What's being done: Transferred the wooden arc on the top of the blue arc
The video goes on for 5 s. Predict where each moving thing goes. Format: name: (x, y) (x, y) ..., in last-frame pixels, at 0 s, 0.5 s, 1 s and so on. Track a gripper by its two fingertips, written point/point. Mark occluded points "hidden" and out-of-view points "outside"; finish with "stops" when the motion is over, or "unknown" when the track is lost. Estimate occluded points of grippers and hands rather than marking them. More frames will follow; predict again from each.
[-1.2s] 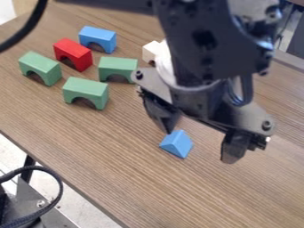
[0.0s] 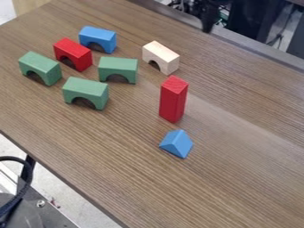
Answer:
natural wooden arch block: (161, 58) (161, 58) (161, 58) (161, 58) (161, 57) (162, 57) (162, 50) (161, 35) (147, 25) (129, 18) (110, 10)
black robot gripper: (175, 0)/(207, 32) (167, 0)/(165, 22) (164, 12)/(146, 28) (169, 24)/(148, 39) (171, 35)/(152, 49) (170, 45)/(155, 57) (169, 46)/(158, 57) (168, 32)/(158, 43) (154, 24)/(145, 34) (134, 16)/(127, 26) (114, 9)/(109, 19)

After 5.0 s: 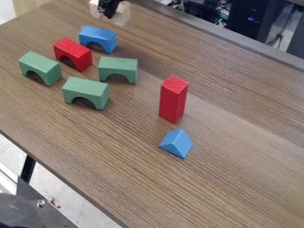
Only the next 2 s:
natural wooden arch block: (110, 10) (105, 14) (100, 17) (96, 21) (97, 24)
black robot gripper: (114, 9)/(109, 19) (110, 12)/(104, 22) (105, 15)/(100, 26) (101, 18)/(96, 29) (102, 20)/(96, 31)

